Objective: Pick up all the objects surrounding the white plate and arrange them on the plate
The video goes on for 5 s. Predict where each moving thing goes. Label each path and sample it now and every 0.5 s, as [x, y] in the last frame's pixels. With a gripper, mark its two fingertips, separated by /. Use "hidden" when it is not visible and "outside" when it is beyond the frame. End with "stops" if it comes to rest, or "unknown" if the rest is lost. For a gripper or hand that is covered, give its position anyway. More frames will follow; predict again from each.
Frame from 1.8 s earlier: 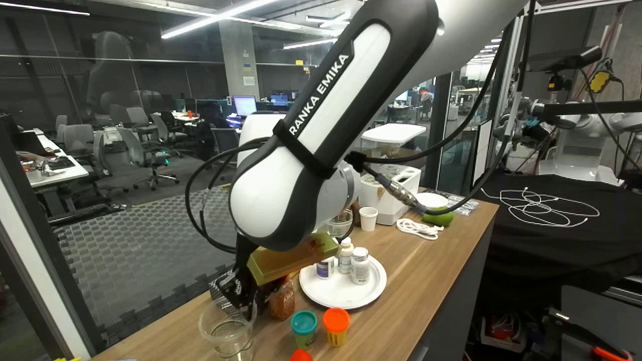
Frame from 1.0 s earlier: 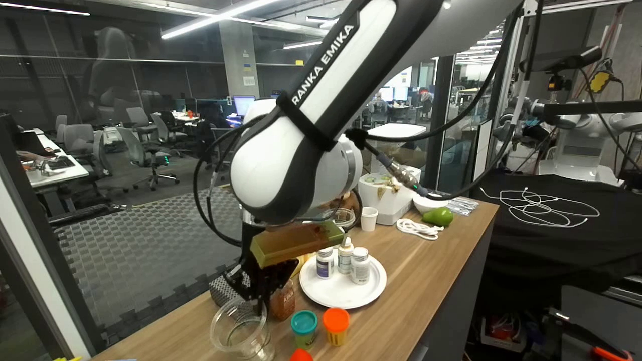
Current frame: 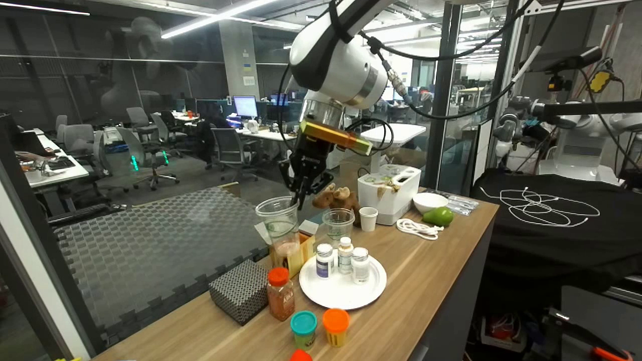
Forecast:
clear plastic cup: [281, 225] [315, 199] [324, 199] [332, 200] [338, 210] [338, 222] [338, 223] [338, 223] hidden [338, 223] [338, 223]
gripper: [298, 210]/[293, 209] [331, 186]/[327, 185] [340, 181]/[337, 180] [348, 188]/[345, 187] [352, 197]/[349, 196] [356, 199]/[337, 193] [367, 196]/[336, 193] [365, 187]/[333, 197] [367, 242]/[341, 266] [366, 291]/[348, 328] [358, 324]/outside

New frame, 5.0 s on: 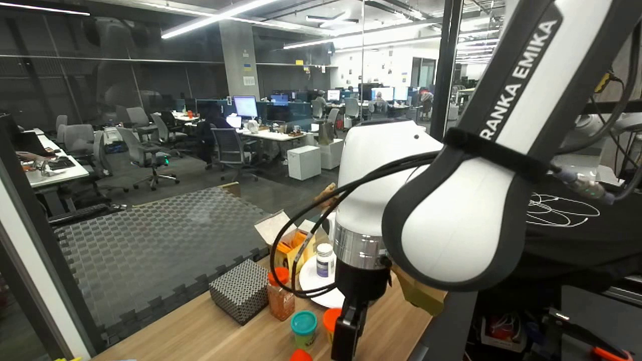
yellow tub with orange lid: [336, 327] [336, 327] [339, 326] [341, 323] [343, 320] [345, 314] [350, 292] [354, 285] stops
gripper: [358, 324]/outside [346, 313]/[334, 353] [341, 305]/[327, 344] [343, 299]/[329, 333] [342, 302]/[333, 322] [343, 298]/[335, 318] [348, 272]/[338, 288] [354, 272]/[344, 288] [351, 272]/[340, 287] [352, 268]/[342, 283] [353, 261]/[335, 288]

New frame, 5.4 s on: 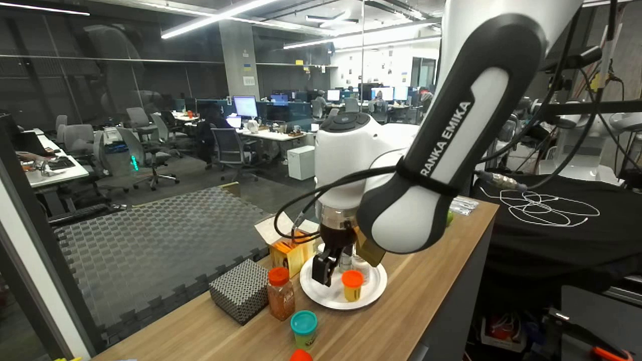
green tub with teal lid: [304, 328] [304, 328] [304, 328] [304, 328] [304, 328] [305, 329] [308, 327] [312, 312] [318, 292] [328, 290] [338, 288]
gripper: [346, 255]/[327, 283] [344, 267]/[321, 300] [343, 294]/[316, 329] [333, 305]/[298, 334] [331, 309]/[293, 333] [326, 315]/[288, 339] [319, 321]/[297, 334] [323, 308]/[303, 320] [328, 284]/[309, 293] [342, 279]/[324, 289] [351, 281]/[331, 292]

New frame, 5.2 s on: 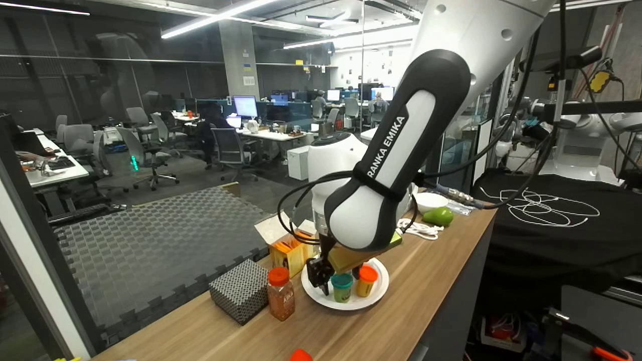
green tub with teal lid: [342, 287] [342, 287] [342, 287] [342, 287] [342, 287] [342, 287] [342, 287] [342, 287] [342, 287] [348, 289] [358, 293]
spice jar with red lid: [281, 295] [281, 295] [281, 295] [281, 295] [281, 295] [282, 294] [286, 283] [293, 260] [319, 250] [334, 256] [339, 271]
gripper: [354, 278]/[327, 292] [348, 266]/[316, 281] [321, 262]/[287, 278] [297, 264]/[262, 280] [291, 271]/[260, 292] [292, 273]/[270, 291] [291, 271]/[277, 283] [295, 247]/[281, 257] [326, 229]/[313, 238] [341, 240]/[328, 249] [344, 254]/[331, 263]

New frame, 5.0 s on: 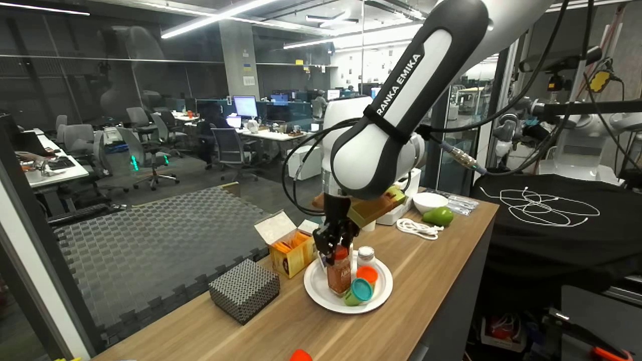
green tub with teal lid: [358, 293] [354, 291] [351, 290] [347, 289] stops
gripper: [344, 254]/[331, 263] [343, 260]/[330, 269] [338, 260]/[325, 269] [336, 259]/[323, 268] [332, 255]/[318, 263] [340, 249]/[326, 257] [342, 248]/[328, 256] [353, 252]/[336, 263] [358, 252]/[333, 269] [343, 233]/[318, 248] [343, 224]/[316, 242]

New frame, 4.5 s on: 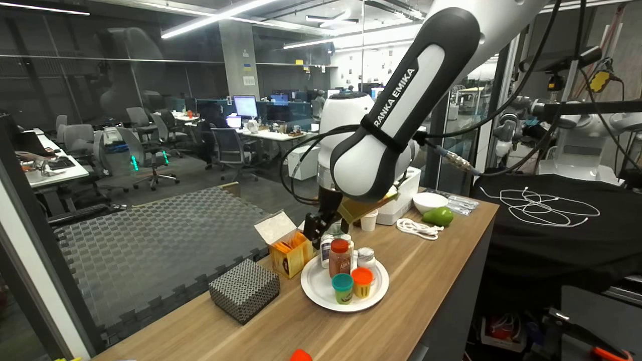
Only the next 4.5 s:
gripper: [343, 232]/[317, 247] [342, 224]/[315, 242] [324, 255]/[291, 282] [338, 326]/outside [335, 355]/outside [329, 359]/outside [317, 356]/outside [315, 352]/outside [310, 288]/[291, 299] [326, 274]/[309, 283]

